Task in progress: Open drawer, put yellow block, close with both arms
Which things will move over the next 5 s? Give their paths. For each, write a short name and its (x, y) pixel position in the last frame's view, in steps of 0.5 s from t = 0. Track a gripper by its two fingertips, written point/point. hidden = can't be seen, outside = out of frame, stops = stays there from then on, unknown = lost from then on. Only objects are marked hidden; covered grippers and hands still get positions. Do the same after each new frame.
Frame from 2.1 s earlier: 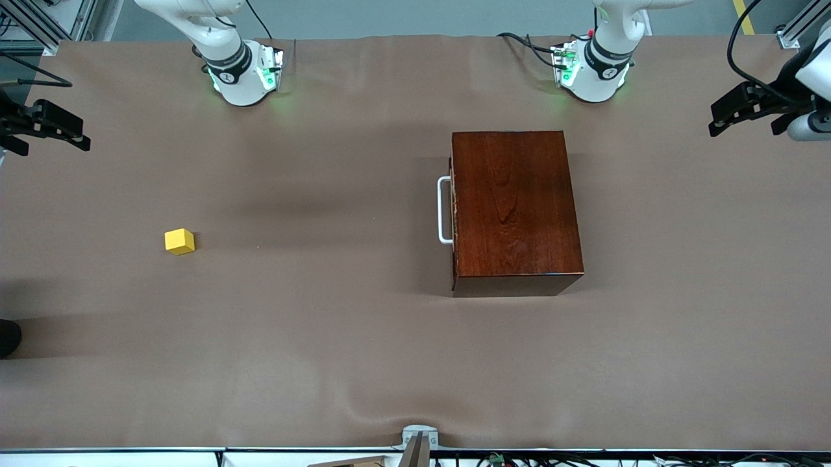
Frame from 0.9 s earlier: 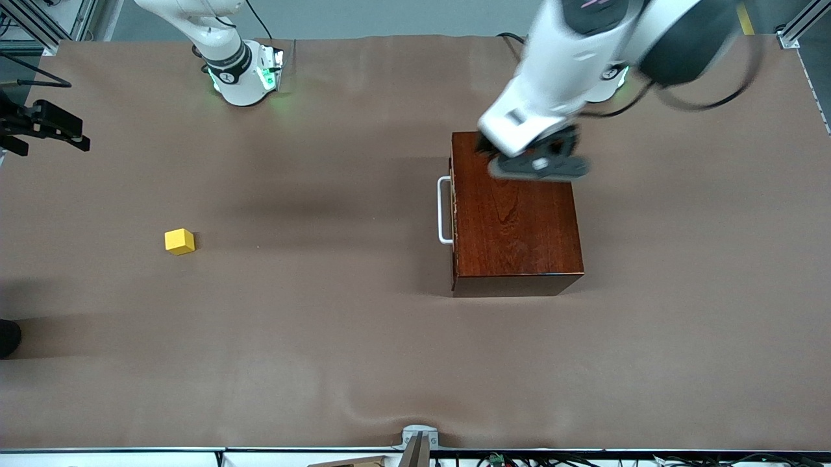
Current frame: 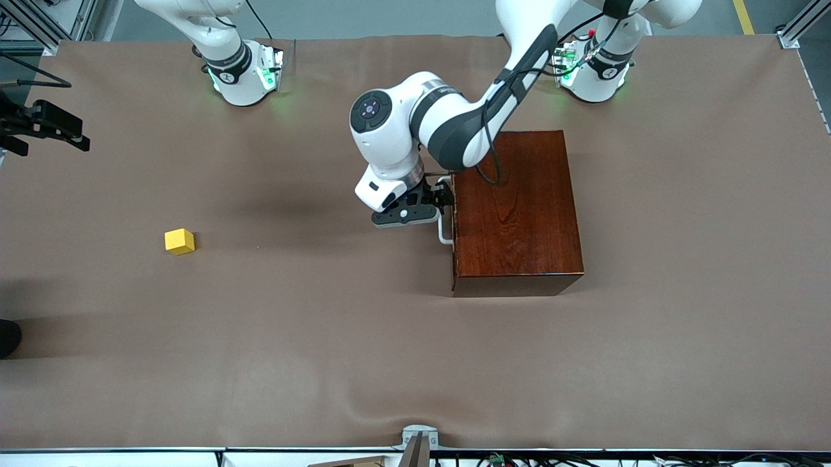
wooden drawer with white handle: (504, 211) (504, 211) (498, 211) (487, 211) (474, 211) (460, 211) (451, 211) stops
robot's left gripper: (403, 217)/(440, 212) (409, 222)/(444, 217) (402, 220)/(437, 216) (387, 222)/(422, 216) (373, 222)/(409, 216) (359, 221)/(395, 216) (350, 220)/(387, 215) (362, 201)/(402, 193) (484, 194)/(532, 175) (596, 203)/(652, 190) (669, 198)/(728, 189)
robot's right gripper: (30, 150)/(87, 146) (30, 150)/(87, 146) (30, 151)/(87, 146) (28, 157)/(85, 153) (20, 172)/(73, 170) (30, 201)/(79, 199) (51, 225)/(96, 222) (85, 245)/(126, 243) (117, 254)/(153, 254) (130, 257)/(165, 256) (142, 255)/(175, 250)

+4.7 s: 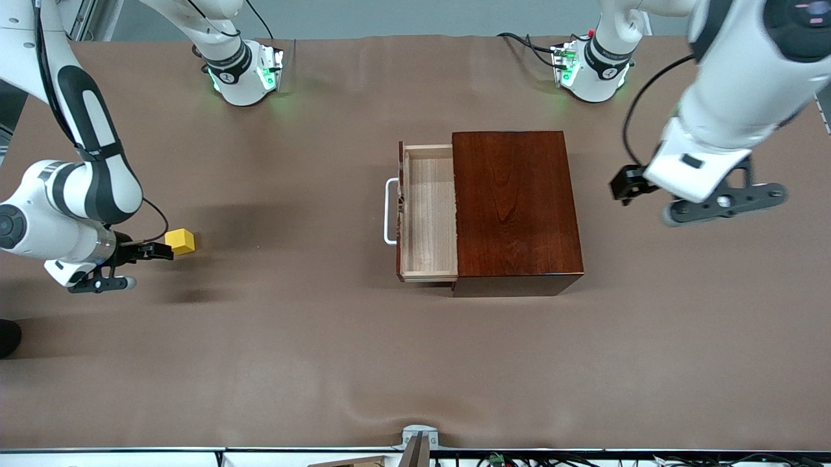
yellow block: (179, 241) (179, 241) (179, 240) (175, 238) (170, 233) (188, 226) (225, 214) (279, 202) (339, 195) (396, 189) (417, 192)
robot's left gripper: (624, 201)/(682, 190) (694, 192)/(752, 186) (717, 163)/(774, 160) (713, 152)/(770, 150) (713, 152)/(770, 150) (711, 152)/(768, 150) (707, 152)/(764, 150) (704, 154)/(761, 152) (699, 154)/(756, 153) stops
robot's right gripper: (134, 259)/(168, 256) (149, 253)/(181, 248) (165, 246)/(185, 242) (164, 241)/(183, 238) (154, 237)/(174, 236) (165, 228)/(185, 232) (212, 212)/(233, 222) (262, 196)/(277, 214) (329, 188)/(339, 209) (385, 180)/(391, 202) (411, 182)/(415, 204)

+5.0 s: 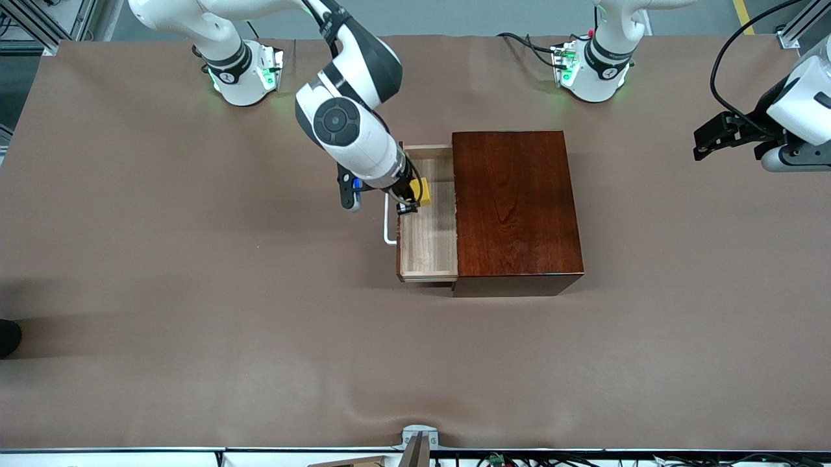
yellow block: (418, 192) (424, 198) (428, 202) (428, 202) (428, 202) (428, 202) (428, 202) (428, 202) (428, 202) (435, 202) (454, 202)
wooden drawer with white handle: (451, 211) (451, 211) (451, 211) (451, 211) (451, 211) (451, 211) (451, 211) (451, 211) (451, 211) (458, 211) (479, 211)
robot's left gripper: (698, 156)/(754, 155) (696, 158)/(752, 157) (696, 159)/(752, 158) (693, 158)/(749, 158) (626, 154)/(680, 156) (487, 189)/(535, 181) (367, 210)/(403, 191) (336, 224)/(357, 197) (353, 236)/(370, 208) (370, 238)/(384, 209) (396, 245)/(407, 212)
robot's right gripper: (412, 183)/(415, 205) (418, 192)/(421, 212) (422, 190)/(426, 217) (414, 183)/(418, 220) (368, 199)/(374, 241) (292, 204)/(311, 245) (218, 201)/(248, 234) (153, 191)/(193, 212) (96, 176)/(144, 183) (58, 151)/(111, 152) (74, 150)/(127, 148)

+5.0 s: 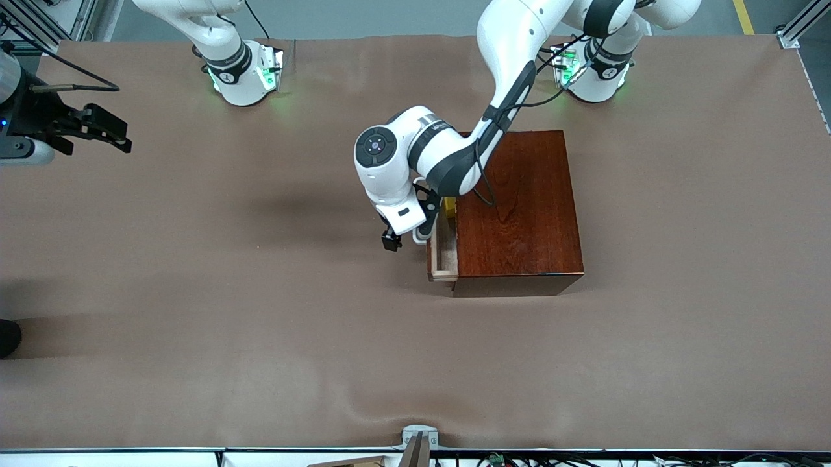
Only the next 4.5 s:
wooden drawer with white handle: (480, 211) (500, 211) stops
robot's left gripper: (397, 245)/(408, 212) (419, 244)/(426, 209) (427, 242)/(433, 208) (426, 242)/(433, 207) (459, 224)/(480, 184) (557, 209)/(593, 176) (650, 189)/(697, 171) (673, 150)/(727, 146) (678, 122)/(735, 119) (691, 125)/(749, 122)

